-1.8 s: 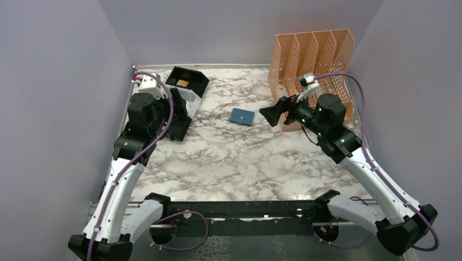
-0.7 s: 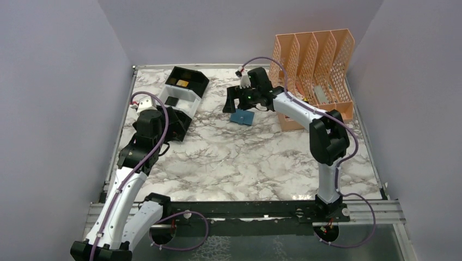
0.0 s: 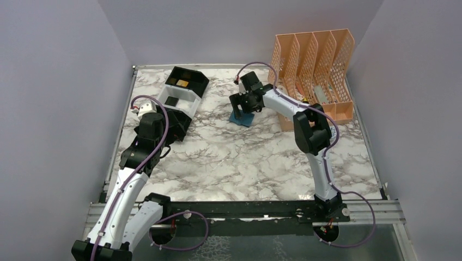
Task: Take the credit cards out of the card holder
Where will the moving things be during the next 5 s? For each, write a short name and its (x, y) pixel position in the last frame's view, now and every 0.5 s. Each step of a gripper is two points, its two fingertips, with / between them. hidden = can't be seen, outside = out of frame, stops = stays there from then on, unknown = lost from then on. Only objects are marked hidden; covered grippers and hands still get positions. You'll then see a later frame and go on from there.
blue card holder: (242, 118) (247, 142) (250, 153) (246, 158) (243, 161) stops
robot's left gripper: (161, 136)/(181, 126) (162, 137)/(182, 127) (172, 135)/(192, 127) (183, 140)/(201, 133) (202, 149)/(218, 145) (192, 112)/(210, 104) (174, 114)/(188, 104) (176, 118)/(187, 106) (178, 119)/(187, 110) (179, 119)/(186, 113) (182, 120)/(186, 117)
robot's right gripper: (235, 118)/(249, 112) (244, 138)/(256, 135) (246, 147)/(259, 143) (247, 154)/(256, 151) (244, 170)/(251, 170) (245, 148)/(255, 146) (251, 150)/(262, 148) (252, 151)/(264, 149) stops

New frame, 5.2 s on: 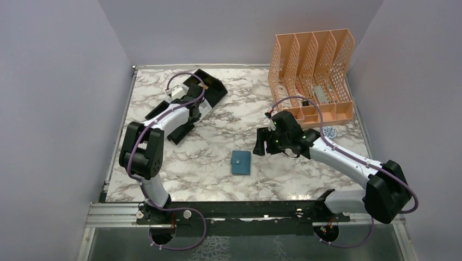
black and white three-compartment tray: (187, 106) (212, 110) (225, 115) (230, 117) stops
robot's left gripper: (188, 121)/(192, 119) (204, 126)/(208, 125) (215, 129)/(219, 129) (212, 130)/(227, 130) (209, 136)/(227, 136) (216, 151)/(233, 152) (226, 158)/(238, 161) (230, 159)/(239, 161) (234, 160)/(241, 162) stops
robot's right gripper: (254, 152)/(266, 150) (258, 150)/(271, 149) (262, 149)/(275, 149) (256, 152)/(269, 152) (246, 162)/(254, 162) (245, 161)/(249, 162) (246, 162)/(247, 162) stops

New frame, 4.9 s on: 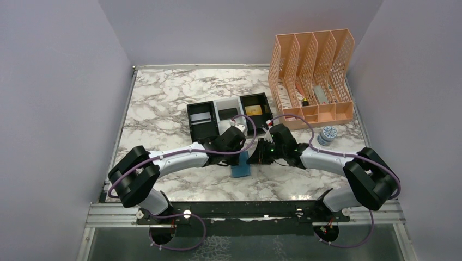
robot's left gripper: (237, 160)/(238, 160) (233, 160)/(241, 163) (237, 163)/(238, 163) (227, 160)/(238, 163) (233, 160)/(243, 163) (234, 160)/(240, 161) (231, 159)/(238, 160) (220, 160)/(227, 161) (224, 158)/(234, 160) (229, 159)/(233, 160) (231, 159)/(231, 159)

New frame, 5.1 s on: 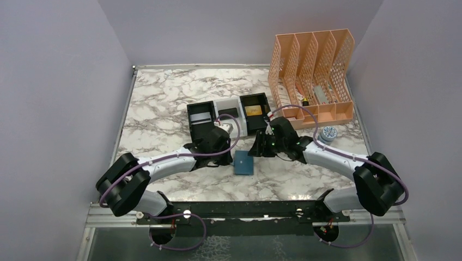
robot's left gripper: (231, 160)/(232, 160) (235, 159)/(236, 159) (236, 157)/(236, 157) (237, 155)/(237, 155) (237, 155)/(238, 155) (239, 154)/(239, 154) (240, 153)/(240, 153) (238, 154)/(238, 154) (242, 151)/(242, 151) (242, 153)/(242, 153) (223, 155)/(223, 155)
robot's right gripper: (249, 154)/(256, 154) (243, 164)/(249, 164) (243, 156)/(254, 156) (242, 154)/(254, 154) (243, 158)/(255, 158) (247, 156)/(257, 156) (244, 156)/(254, 156) (253, 156)/(261, 156) (258, 156)/(268, 157) (257, 152)/(267, 153) (245, 153)/(253, 153)

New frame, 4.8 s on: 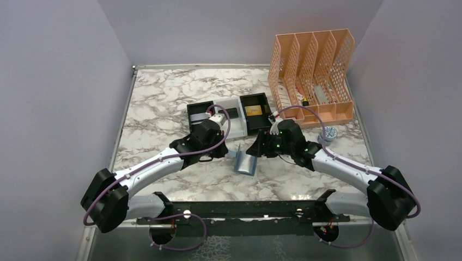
robot's left gripper: (227, 151)/(227, 151) (218, 163)/(219, 163) (219, 160)/(221, 160) (216, 160)/(231, 160) (220, 161)/(227, 161) (225, 159)/(225, 159) (230, 164)/(230, 164) stops
robot's right gripper: (247, 152)/(256, 152) (241, 159)/(245, 158) (234, 164)/(238, 163) (233, 166)/(237, 165) (233, 167)/(237, 166) (244, 147)/(250, 147) (254, 154)/(263, 155) (252, 158)/(259, 159) (248, 159)/(254, 160) (239, 160)/(245, 160) (235, 163)/(240, 164)

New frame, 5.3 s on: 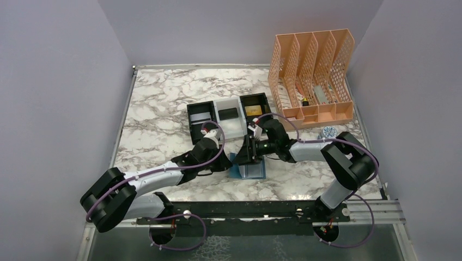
robot's left gripper: (230, 164)/(232, 164) (225, 165)/(234, 165) (226, 167)/(235, 166) (223, 167)/(237, 166) (222, 164)/(237, 164) (226, 163)/(241, 161) (227, 161)/(239, 157) (229, 162)/(236, 159) (230, 162)/(232, 162) stops
robot's right gripper: (233, 162)/(239, 164) (235, 165)/(241, 168) (236, 164)/(240, 167) (237, 164)/(241, 167) (238, 163)/(242, 166) (238, 165)/(241, 166) (239, 165)/(241, 167) (238, 164)/(242, 165) (247, 156)/(252, 157) (249, 163)/(256, 163) (248, 163)/(255, 163)

